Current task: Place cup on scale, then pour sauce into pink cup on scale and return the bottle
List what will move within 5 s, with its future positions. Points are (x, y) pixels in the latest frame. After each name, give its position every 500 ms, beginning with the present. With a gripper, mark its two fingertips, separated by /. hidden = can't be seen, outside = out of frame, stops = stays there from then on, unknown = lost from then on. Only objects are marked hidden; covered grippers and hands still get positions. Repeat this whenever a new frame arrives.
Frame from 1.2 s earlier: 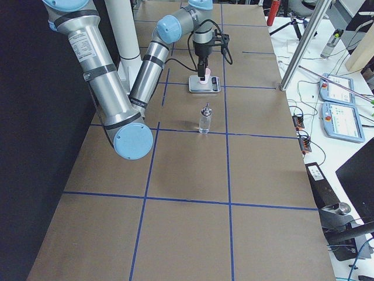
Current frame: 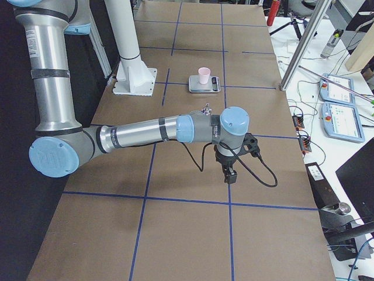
robot's right gripper: (218, 161)/(226, 181) (212, 177)/(217, 198) (206, 183)/(210, 204) (203, 185)/(207, 207) (206, 184)/(208, 205) (209, 181)/(210, 202) (209, 181)/(210, 202) (210, 181)/(211, 202) (211, 180)/(212, 201) stops

